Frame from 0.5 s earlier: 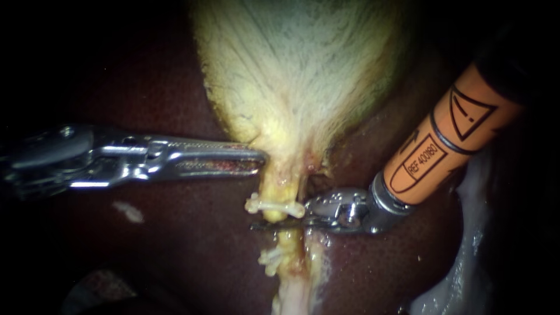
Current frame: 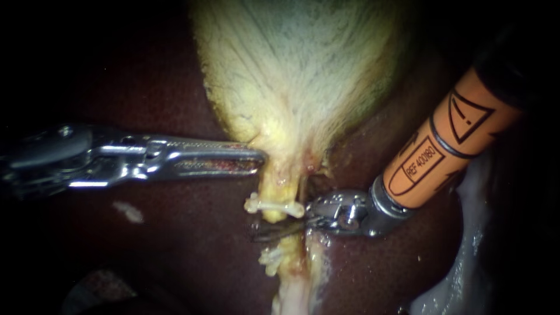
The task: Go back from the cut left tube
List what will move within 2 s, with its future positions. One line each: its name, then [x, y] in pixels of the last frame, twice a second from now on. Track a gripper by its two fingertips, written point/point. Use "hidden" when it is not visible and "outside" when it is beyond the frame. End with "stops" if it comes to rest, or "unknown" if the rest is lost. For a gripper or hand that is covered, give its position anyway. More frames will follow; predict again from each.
right gripper: [252, 226]/[252, 239] [253, 219]/[256, 255] [295, 238]/[306, 279] [344, 184]/[352, 232] [347, 178]/[353, 227]

